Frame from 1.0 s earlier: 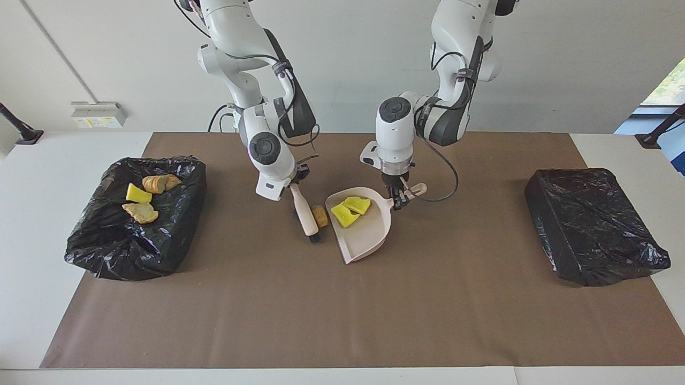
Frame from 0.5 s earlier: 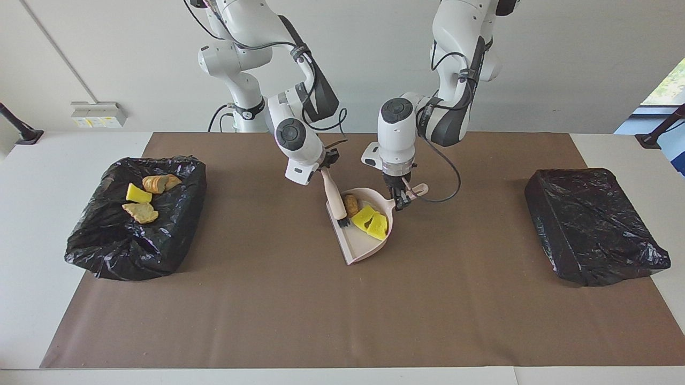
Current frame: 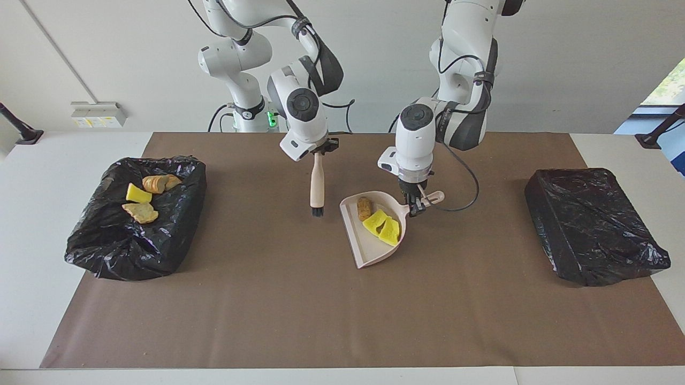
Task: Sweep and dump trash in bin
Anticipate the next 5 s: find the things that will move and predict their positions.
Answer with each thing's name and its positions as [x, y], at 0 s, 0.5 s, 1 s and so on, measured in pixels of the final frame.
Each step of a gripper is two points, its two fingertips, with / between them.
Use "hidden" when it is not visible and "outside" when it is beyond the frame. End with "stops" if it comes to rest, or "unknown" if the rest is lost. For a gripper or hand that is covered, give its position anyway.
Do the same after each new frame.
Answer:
pale pink dustpan: [377, 226] [428, 224] [508, 200] [582, 194] [625, 186] [641, 184] [651, 177] [619, 189] [536, 217] [456, 233] [393, 245]
beige brush with black bristles: [317, 184] [326, 163] [329, 155] [334, 153] stops
small brown bread roll: [364, 207] [411, 204] [486, 181] [552, 179] [591, 175] [603, 173] [578, 193] [561, 192] hidden [560, 191] [560, 191]
yellow sponge piece: [375, 221] [425, 219] [506, 196] [579, 190] [617, 185] [622, 187] [599, 199] hidden [596, 199] stops
yellow sponge piece: [390, 231] [444, 230] [527, 207] [605, 197] [643, 190] [646, 195] [621, 220] hidden [620, 221] stops
robot's left gripper: [409, 208]/[412, 216] [466, 204]/[471, 212] [551, 176]/[559, 185] [615, 163]/[627, 170] [666, 153]/[679, 159] outside outside [662, 150]/[674, 157] [563, 180]/[575, 186] [475, 188]/[486, 193] [388, 207]/[399, 209]
robot's right gripper: [315, 153]/[323, 153] [324, 136]/[331, 136] [326, 132]/[333, 132] [325, 133]/[336, 133] [320, 139]/[345, 138] [300, 157]/[327, 159] [249, 170]/[279, 171] [210, 160]/[243, 164] [176, 125]/[211, 130] [146, 116]/[182, 119] [139, 116]/[176, 119]

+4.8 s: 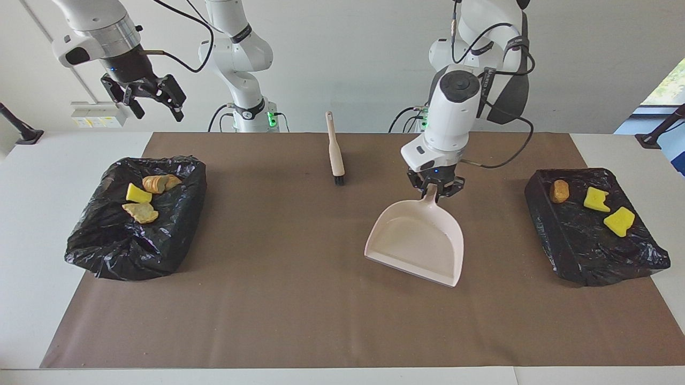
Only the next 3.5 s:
pale pink dustpan: [417, 238] [368, 252] [347, 265] stops
robot's left gripper: [429, 196]/[440, 200] [367, 213]/[377, 214] [342, 231]/[352, 231] [342, 231]/[353, 231] [344, 233]/[368, 233] [416, 203]/[451, 209] [506, 155]/[547, 162] [527, 129]/[569, 135]

